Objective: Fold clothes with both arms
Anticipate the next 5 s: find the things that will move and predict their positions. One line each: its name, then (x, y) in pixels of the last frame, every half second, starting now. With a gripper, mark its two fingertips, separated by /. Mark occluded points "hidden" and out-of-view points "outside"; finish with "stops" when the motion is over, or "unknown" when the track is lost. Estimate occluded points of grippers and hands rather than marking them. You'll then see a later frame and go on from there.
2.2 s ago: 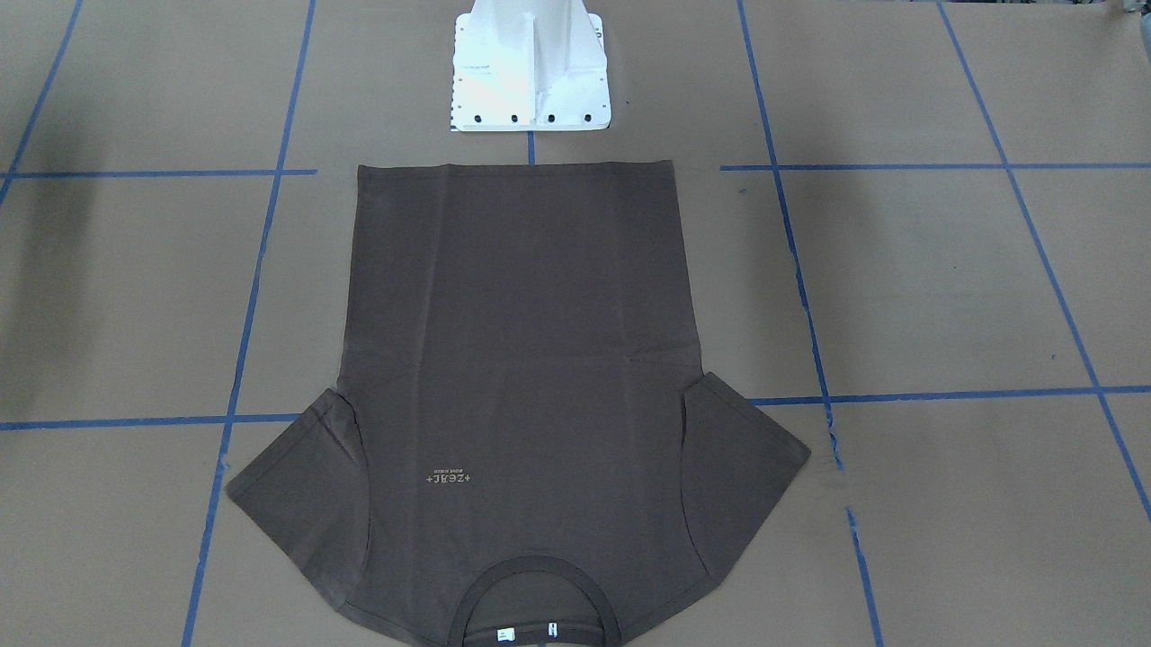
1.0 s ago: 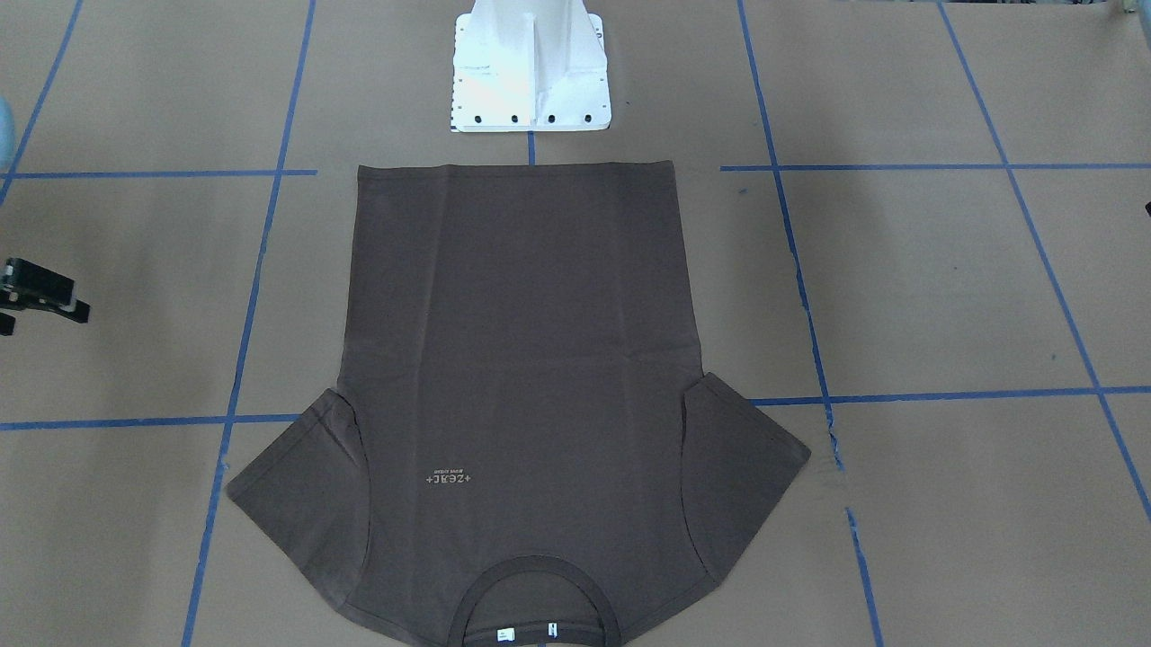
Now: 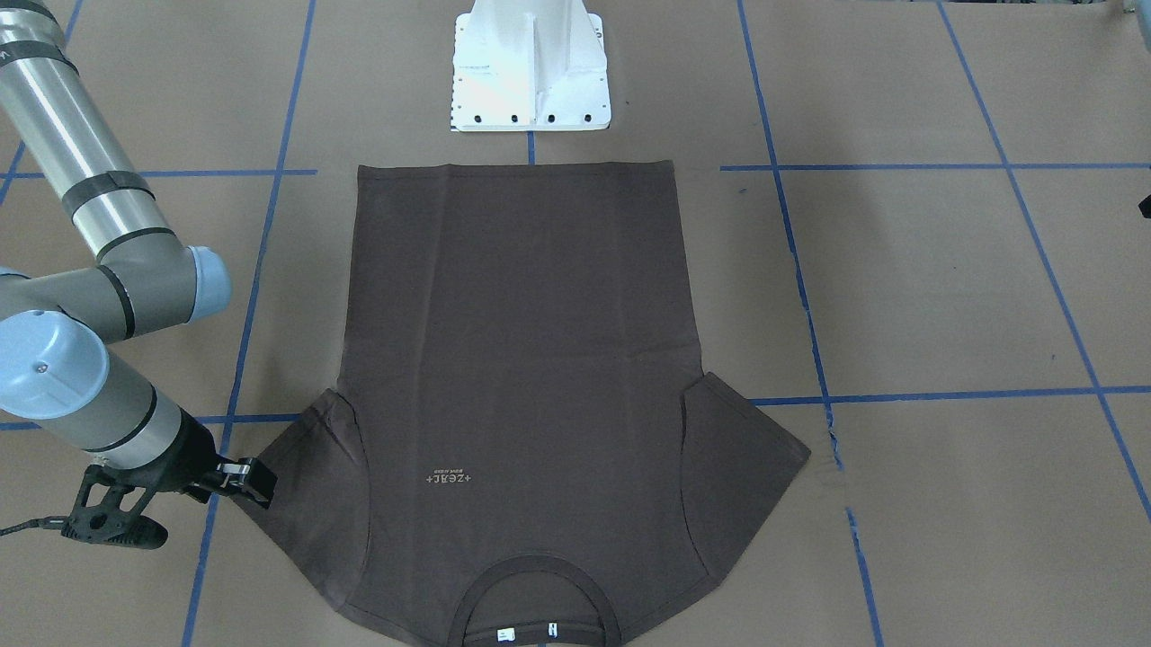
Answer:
robot's left gripper: outside/(1144, 214) outside/(1143, 215) outside/(1144, 216) outside/(1144, 217) outside/(1145, 218) outside/(1144, 219) outside/(1097, 235) (1017, 315)/(951, 294) (881, 417)/(819, 416) (828, 463)/(778, 468) (810, 463)/(783, 465)
robot's right gripper: (267, 500)/(208, 494) (267, 494)/(220, 488) (257, 495)/(224, 490) (253, 496)/(252, 496) (349, 494)/(349, 494) (386, 510)/(385, 510) (429, 528)/(401, 515) (404, 440)/(344, 422) (349, 355)/(294, 344) (331, 327)/(277, 318) (340, 328)/(285, 319)

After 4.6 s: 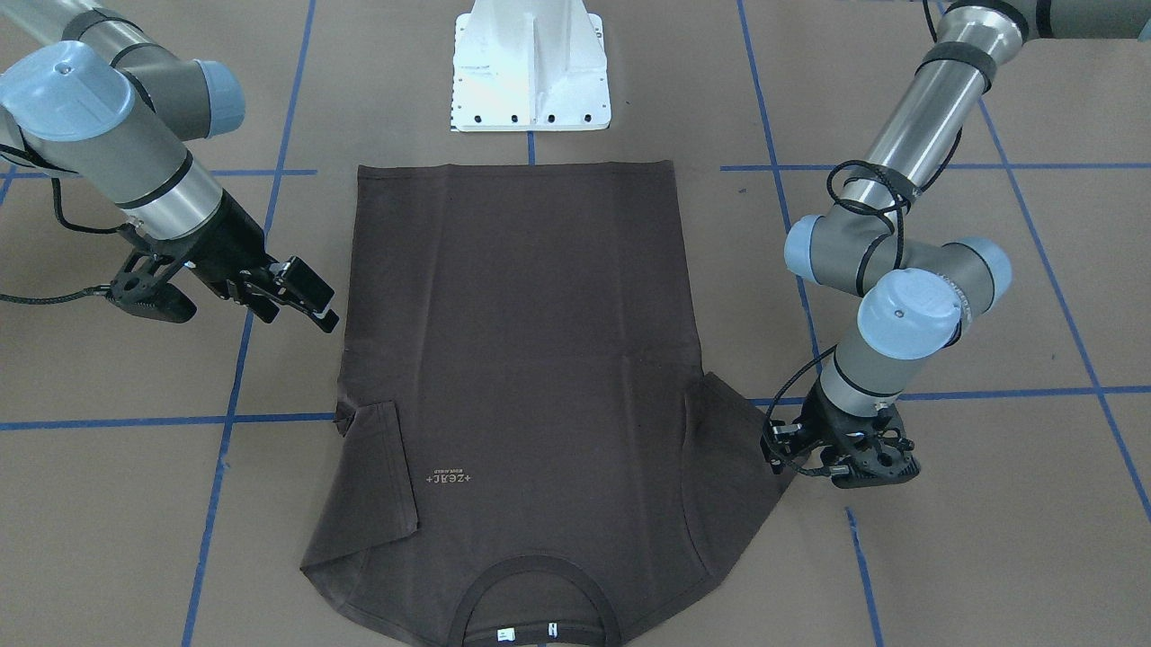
robot's left gripper: (824, 464)/(776, 468) (808, 463)/(786, 465) (790, 450)/(781, 451) (764, 442)/(762, 442) (716, 462)/(714, 462) (685, 474)/(684, 474) (655, 411)/(619, 414) (675, 307)/(613, 303) (699, 259)/(640, 250) stops
robot's right gripper: (331, 327)/(277, 318) (341, 328)/(286, 319) (353, 325)/(298, 317) (361, 323)/(306, 316) (354, 323)/(299, 315) (352, 323)/(297, 315) (352, 323)/(297, 315) (378, 261)/(329, 251) (395, 184)/(354, 171) (389, 179)/(355, 165) (378, 181)/(359, 173)

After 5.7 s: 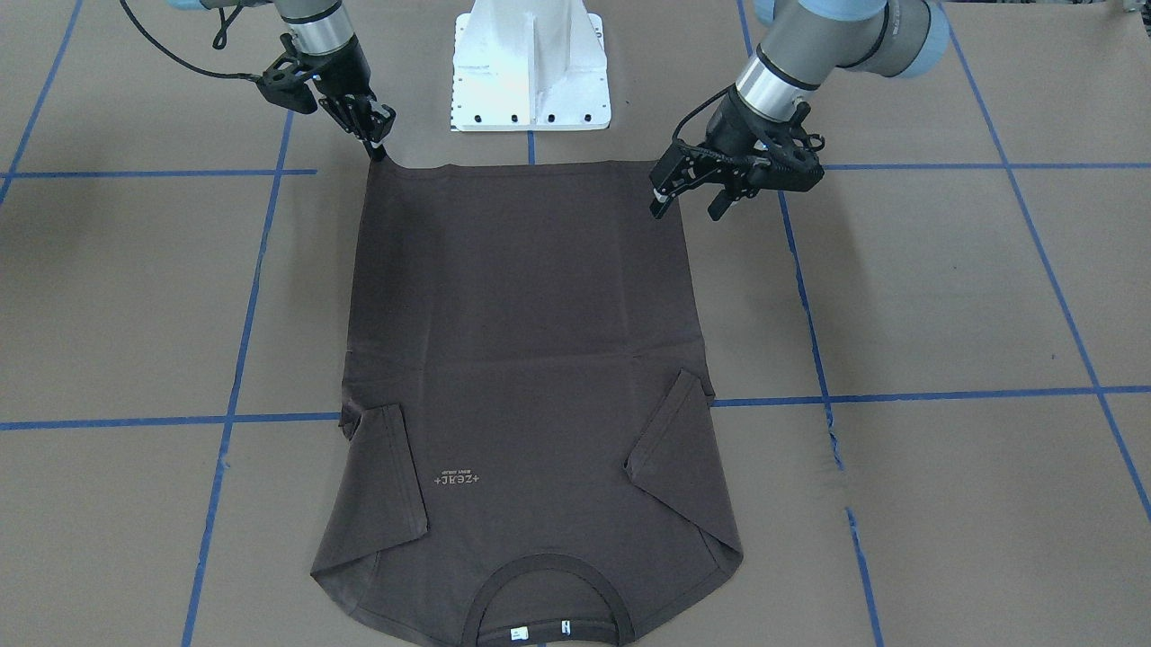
dark brown T-shirt: (525, 412) (525, 412) (525, 412) (525, 412) (525, 412) (524, 405) (518, 386) (507, 359) (507, 394) (507, 428) (507, 438)
robot's left gripper: (709, 220)/(656, 218) (699, 183)/(655, 189) (683, 163)/(643, 171) (683, 164)/(645, 173) (679, 166)/(645, 174) (655, 165)/(654, 165) (642, 131)/(642, 131) (640, 121)/(639, 121) (646, 248)/(645, 248) (682, 387)/(681, 387) (710, 461)/(709, 462)
robot's right gripper: (381, 160)/(380, 159) (382, 156)/(381, 156) (381, 157)/(380, 157) (381, 157)/(380, 157) (381, 157)/(380, 157) (381, 155)/(381, 155) (371, 108)/(370, 107) (356, 102)/(355, 102) (363, 210)/(362, 210) (347, 353)/(346, 353) (324, 450)/(322, 449)

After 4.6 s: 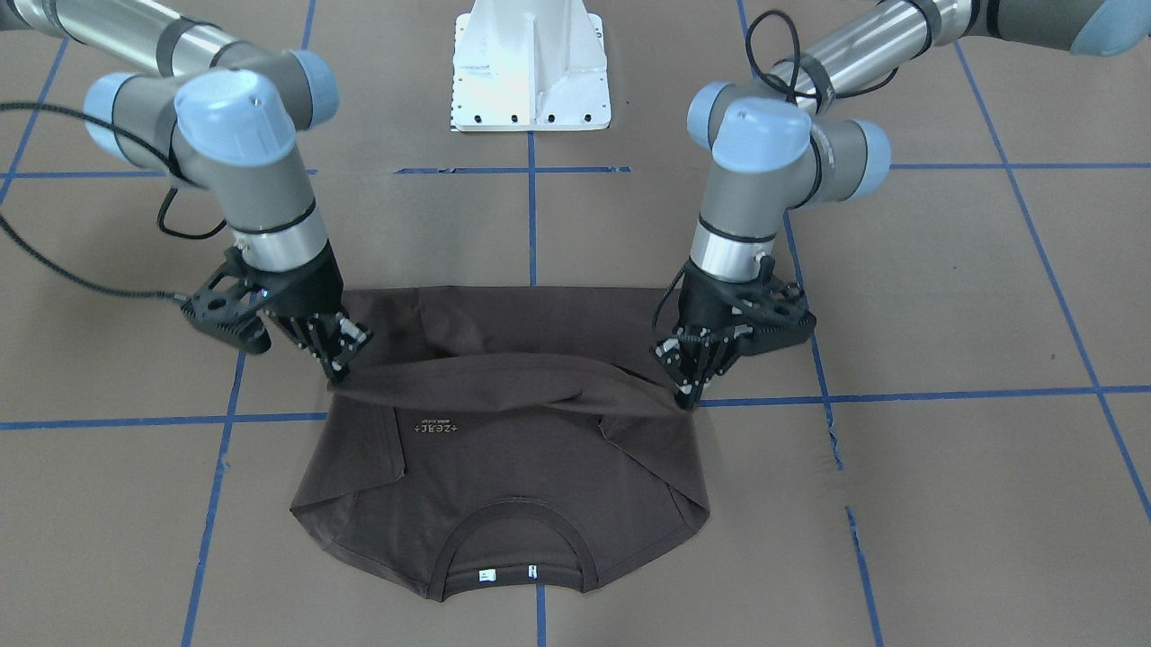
dark brown T-shirt: (507, 433) (507, 439) (507, 444) (502, 451) (500, 453) (500, 453) (500, 453) (500, 453) (500, 453) (485, 430) (464, 397)
robot's left gripper: (687, 402)/(686, 402) (710, 465)/(709, 465) (703, 481)/(701, 481) (702, 484)/(699, 485) (715, 488)/(696, 493) (734, 481)/(695, 491) (738, 475)/(699, 484) stops
robot's right gripper: (342, 371)/(341, 370) (322, 457)/(320, 457) (302, 490)/(301, 490) (290, 501)/(288, 501) (294, 508)/(291, 507) (312, 492)/(278, 477) (330, 392)/(286, 372) (351, 350)/(309, 331) (351, 343)/(314, 326) (326, 331)/(323, 330) (327, 295)/(327, 295)

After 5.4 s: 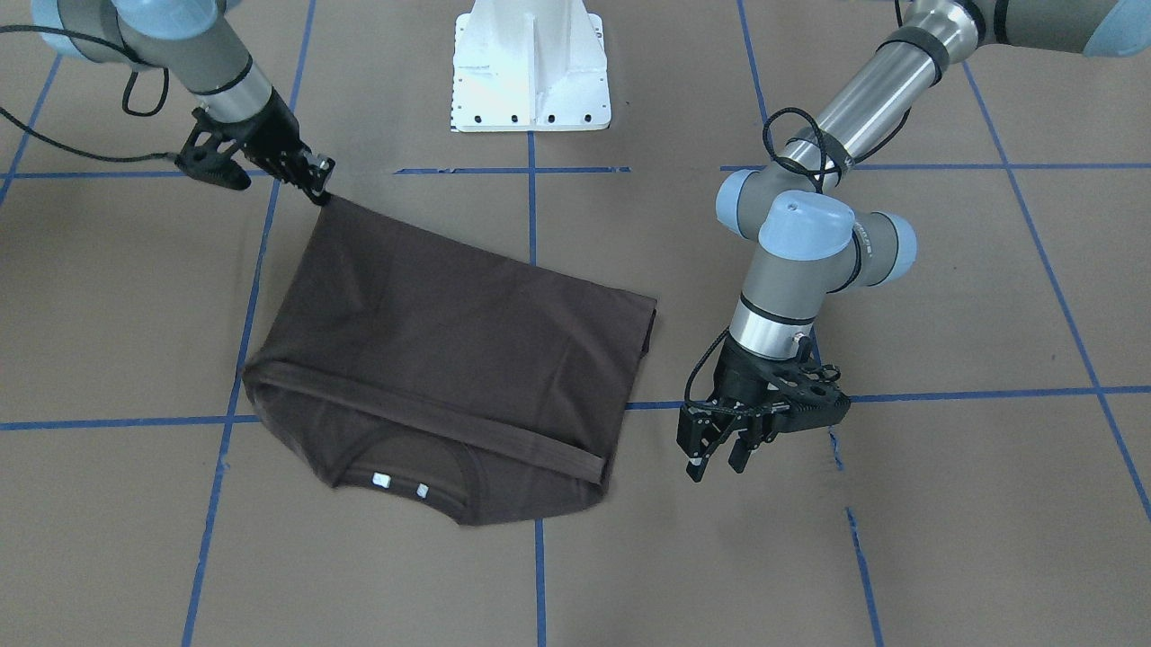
dark brown T-shirt: (448, 370) (430, 326) (412, 281) (408, 271) (408, 271) (422, 283) (467, 324) (513, 365) (548, 396) (553, 399) (558, 403)
robot's left gripper: (731, 465)/(692, 472) (690, 381)/(653, 382) (623, 267)/(590, 267) (611, 244)/(584, 246) (615, 255)/(594, 257) (606, 261)/(603, 262) (621, 280)/(620, 281) (670, 405)/(670, 405) (696, 537)/(695, 537) (708, 479)/(679, 490) (731, 428)/(702, 435)
robot's right gripper: (326, 173)/(325, 173) (347, 79)/(327, 76) (350, 139)/(301, 129) (338, 201)/(290, 187) (334, 211)/(287, 196) (333, 216)/(285, 200) (333, 216)/(286, 200) (336, 217)/(289, 201) (353, 221)/(306, 206) (423, 245)/(373, 232) (481, 235)/(423, 234)

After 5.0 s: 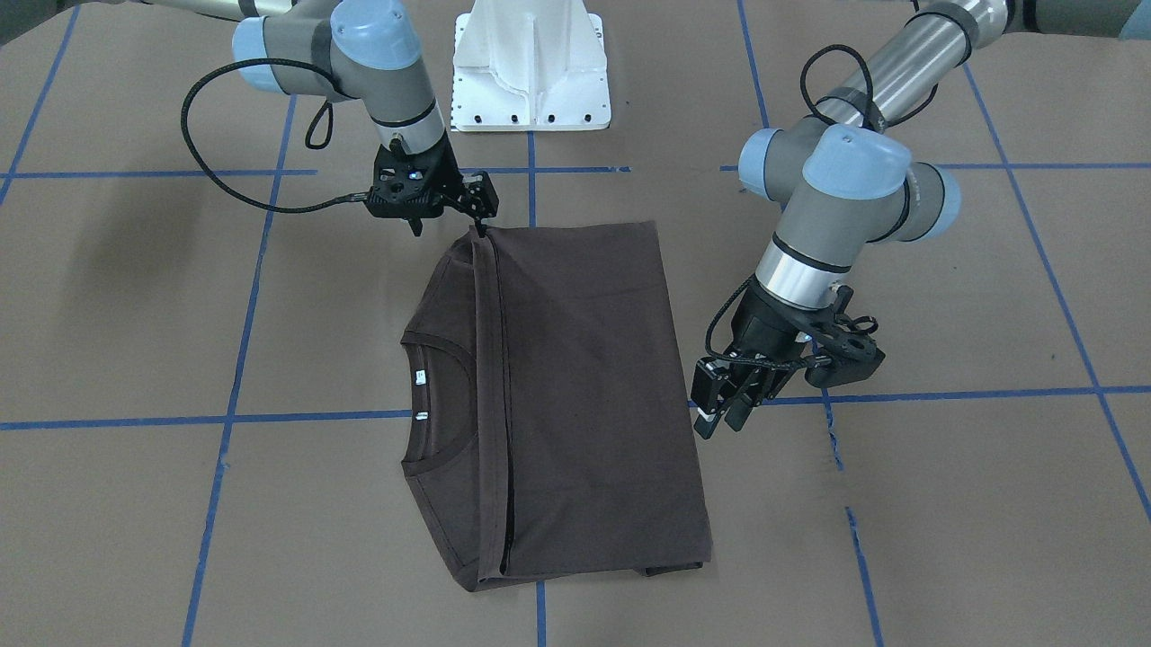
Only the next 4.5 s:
robot's left gripper: (731, 429)/(702, 436) (732, 426)/(703, 432) (732, 424)/(703, 431) (725, 419)/(696, 425) (722, 414)/(693, 419) (718, 404)/(689, 409) stops
robot's right gripper: (480, 235)/(422, 234) (502, 233)/(444, 242) (494, 238)/(437, 249) (432, 245)/(374, 257) (405, 233)/(345, 246) (467, 237)/(414, 227) (487, 252)/(454, 235) (482, 255)/(452, 239) (469, 251)/(462, 248) (467, 250)/(465, 249)

